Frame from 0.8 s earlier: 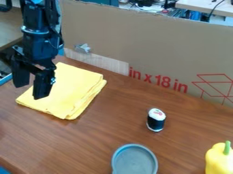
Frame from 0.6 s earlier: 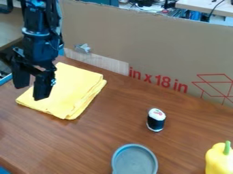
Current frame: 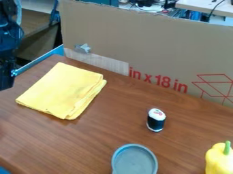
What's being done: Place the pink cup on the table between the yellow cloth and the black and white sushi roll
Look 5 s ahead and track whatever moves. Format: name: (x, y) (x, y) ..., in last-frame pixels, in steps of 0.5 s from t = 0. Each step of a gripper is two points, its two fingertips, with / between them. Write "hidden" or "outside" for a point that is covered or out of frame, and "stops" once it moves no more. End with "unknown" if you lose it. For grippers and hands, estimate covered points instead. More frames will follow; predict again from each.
pink cup: hidden hidden hidden hidden hidden hidden (26, 92) (93, 99) (128, 104) (113, 106) (107, 108)
robot gripper: (6, 89)/(0, 78) outside outside outside (0, 118)/(0, 108) (0, 115)/(0, 110) (31, 94)/(27, 91) (99, 103)/(95, 99) (133, 110)/(129, 106) (117, 113)/(114, 109) (103, 101)/(95, 95)

